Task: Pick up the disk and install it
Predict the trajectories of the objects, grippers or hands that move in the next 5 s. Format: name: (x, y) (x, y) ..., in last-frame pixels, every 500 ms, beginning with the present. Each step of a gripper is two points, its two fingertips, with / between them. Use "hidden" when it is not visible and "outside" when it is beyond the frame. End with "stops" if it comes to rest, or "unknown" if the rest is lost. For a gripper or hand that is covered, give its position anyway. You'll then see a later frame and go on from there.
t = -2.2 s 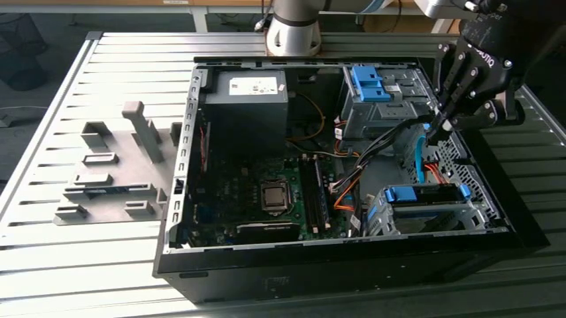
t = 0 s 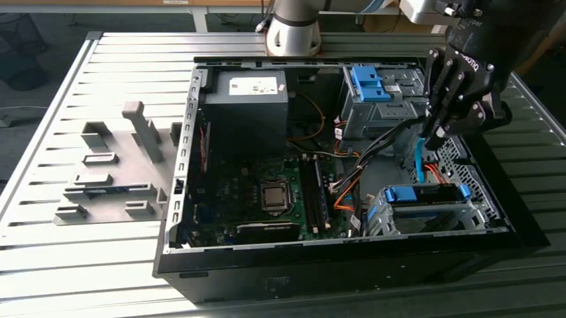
black robot gripper: (425, 148)/(422, 140) (424, 150)/(421, 142) (424, 152)/(420, 144) (423, 155)/(419, 147) (423, 162)/(419, 154) (423, 168)/(419, 160) (423, 170)/(419, 162) (423, 170)/(419, 162) (423, 173)/(421, 166) (424, 175)/(421, 168) (424, 177)/(422, 170)

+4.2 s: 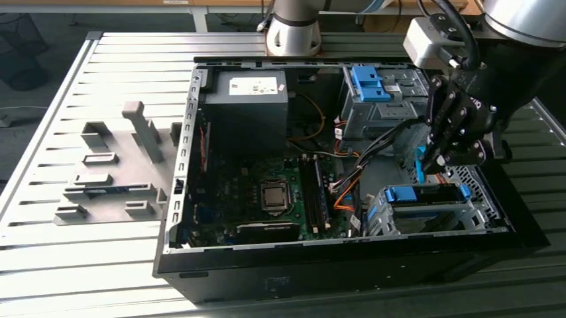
black robot gripper: (424, 174)/(421, 167) (424, 175)/(422, 168) (424, 178)/(422, 171) (424, 181)/(422, 173) (425, 183)/(422, 175) (425, 185)/(423, 178) stops

